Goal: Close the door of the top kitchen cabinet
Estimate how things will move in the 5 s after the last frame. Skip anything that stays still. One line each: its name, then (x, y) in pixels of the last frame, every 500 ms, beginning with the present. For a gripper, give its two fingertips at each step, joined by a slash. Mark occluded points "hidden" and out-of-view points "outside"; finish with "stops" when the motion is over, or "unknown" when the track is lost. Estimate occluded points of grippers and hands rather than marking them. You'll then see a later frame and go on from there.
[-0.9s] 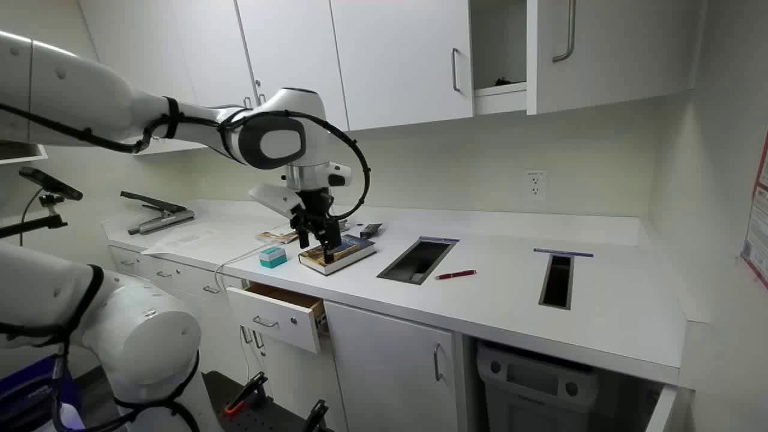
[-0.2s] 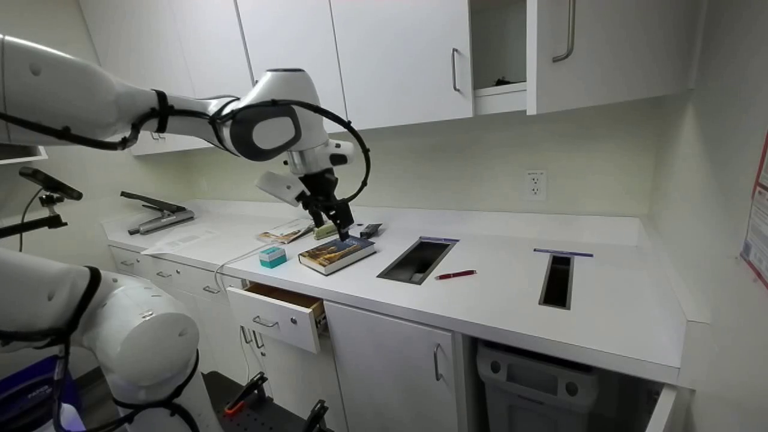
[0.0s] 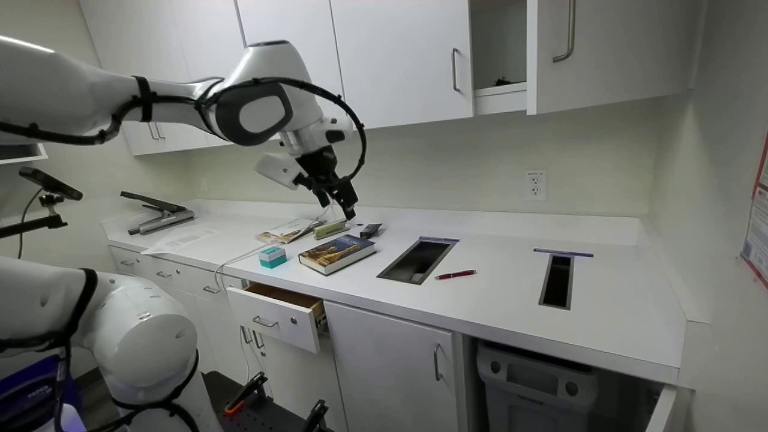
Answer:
gripper: (352, 214)/(328, 203) (373, 141)/(349, 128) (387, 122)/(364, 107) (443, 83)/(424, 53) (506, 32)/outside (516, 35)/outside (552, 22)/outside (542, 33)/(545, 2) (543, 42)/(543, 41) (540, 44)/(540, 43) (532, 57)/(532, 57)

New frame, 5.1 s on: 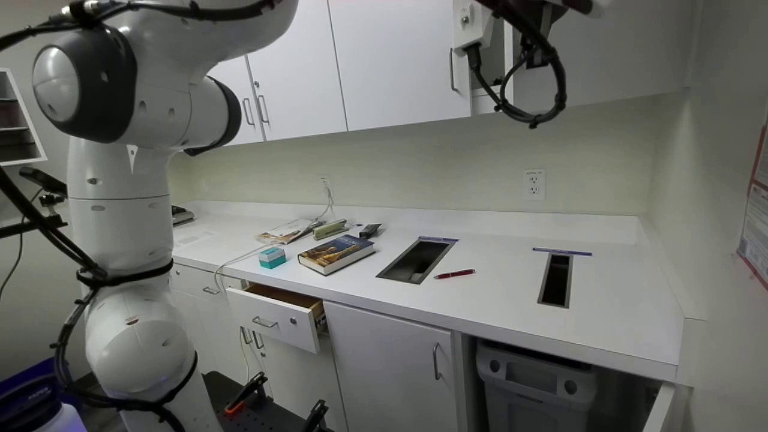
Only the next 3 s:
white cabinet door with metal handle: (599, 50) (589, 52) (586, 52) stops
gripper: (529, 61)/(529, 60) (506, 65)/(506, 65) (487, 73)/(487, 73) (483, 74)/(483, 74) stops

